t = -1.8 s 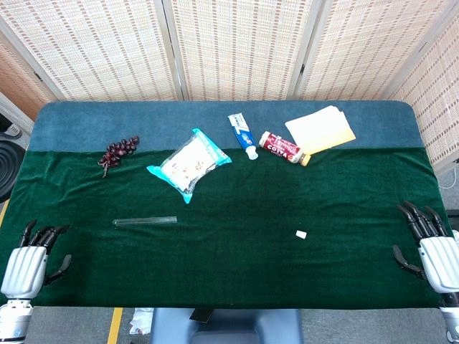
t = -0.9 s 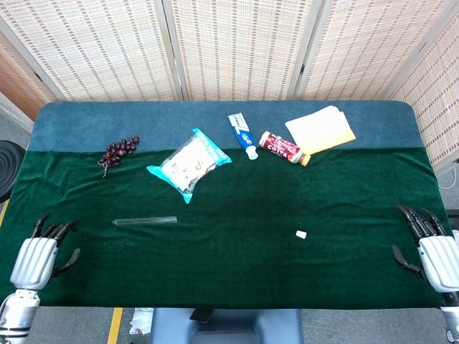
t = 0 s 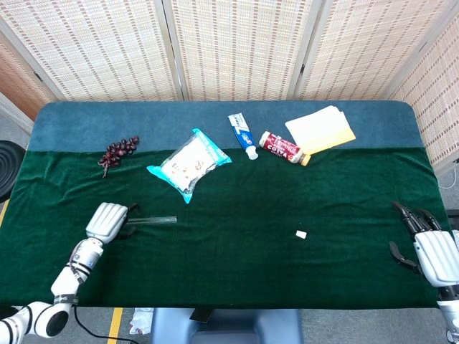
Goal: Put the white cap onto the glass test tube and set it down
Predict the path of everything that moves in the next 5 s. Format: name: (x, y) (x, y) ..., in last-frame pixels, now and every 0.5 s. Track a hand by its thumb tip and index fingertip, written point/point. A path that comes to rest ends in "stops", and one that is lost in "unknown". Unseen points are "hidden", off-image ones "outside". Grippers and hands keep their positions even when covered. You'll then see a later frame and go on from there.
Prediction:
glass test tube: (145, 221) (145, 221) (145, 221) (145, 221) (144, 220) (142, 224) (142, 231) (142, 233) stops
small white cap: (301, 234) (301, 234) (301, 234) (301, 234) (301, 234) (301, 234) (301, 234) (301, 234) (296, 232) (292, 228) (292, 227)
left robot hand: (134, 229)/(138, 208) (146, 224)/(148, 210) (147, 224)/(149, 213) (147, 224)/(149, 215) (146, 223)/(148, 214) (145, 228)/(147, 219) (145, 235)/(147, 225) (145, 236)/(147, 227) stops
right robot hand: (392, 242)/(393, 203) (392, 242)/(394, 203) (393, 242)/(396, 203) (394, 242)/(397, 203) (391, 240)/(392, 202) (368, 236)/(363, 209) (339, 238)/(333, 217) (317, 239)/(310, 216) (300, 234)/(293, 213) (292, 229)/(285, 209) (290, 226)/(282, 206)

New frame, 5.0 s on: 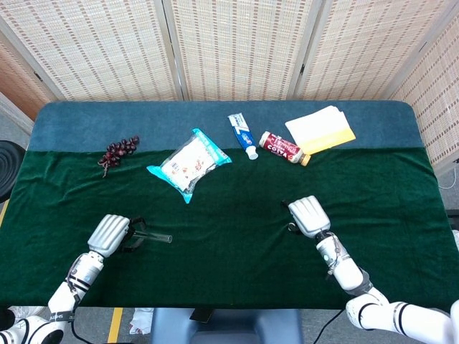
glass test tube: (140, 234) (140, 235) (140, 235) (139, 236) (138, 236) (138, 236) (139, 232) (153, 229) (162, 227) (169, 228) (171, 230)
small white cap: (292, 227) (292, 227) (292, 227) (292, 227) (292, 227) (293, 227) (287, 225) (250, 220) (225, 223) (212, 224) (208, 225)
left robot hand: (143, 238)/(144, 229) (143, 238)/(145, 229) (143, 239)/(145, 230) (142, 239)/(144, 230) (141, 240)/(143, 231) (141, 240)/(143, 231) (141, 236)/(142, 226) (156, 234)/(158, 224) (168, 231)/(169, 220) (175, 232)/(176, 222) (178, 233)/(179, 223)
right robot hand: (290, 226)/(282, 206) (299, 235)/(289, 211) (302, 238)/(292, 214) (296, 233)/(289, 215) (294, 231)/(289, 219) (294, 231)/(290, 220) (288, 229)/(285, 218) (254, 224)/(250, 214) (229, 228)/(225, 216) (216, 228)/(212, 216) (212, 229)/(208, 217)

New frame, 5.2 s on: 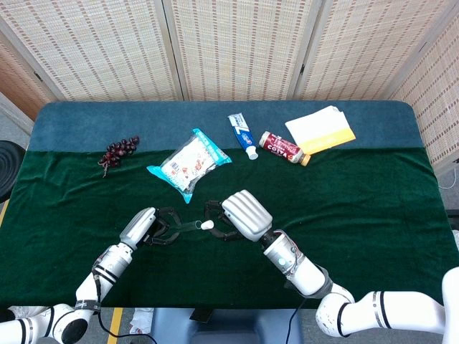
glass test tube: (172, 230) (173, 230) (174, 231) (173, 230) (171, 230) (171, 227) (166, 226) (179, 229) (183, 227) stops
small white cap: (207, 225) (204, 225) (202, 226) (200, 225) (200, 225) (202, 224) (199, 229) (211, 234) (209, 243) (207, 247) (207, 247)
left robot hand: (179, 233)/(179, 224) (179, 234)/(180, 224) (180, 234)/(181, 224) (179, 234)/(180, 224) (178, 233)/(179, 224) (176, 231)/(177, 222) (169, 230)/(171, 221) (181, 233)/(184, 223) (170, 227)/(174, 211) (118, 223)/(119, 196) (66, 225)/(62, 196)
right robot hand: (211, 229)/(207, 218) (208, 229)/(204, 218) (205, 230)/(201, 219) (204, 229)/(199, 218) (204, 229)/(199, 218) (210, 224)/(196, 202) (237, 205)/(224, 181) (267, 200)/(257, 175) (296, 196)/(290, 171) (344, 204)/(343, 173) (376, 216)/(378, 176)

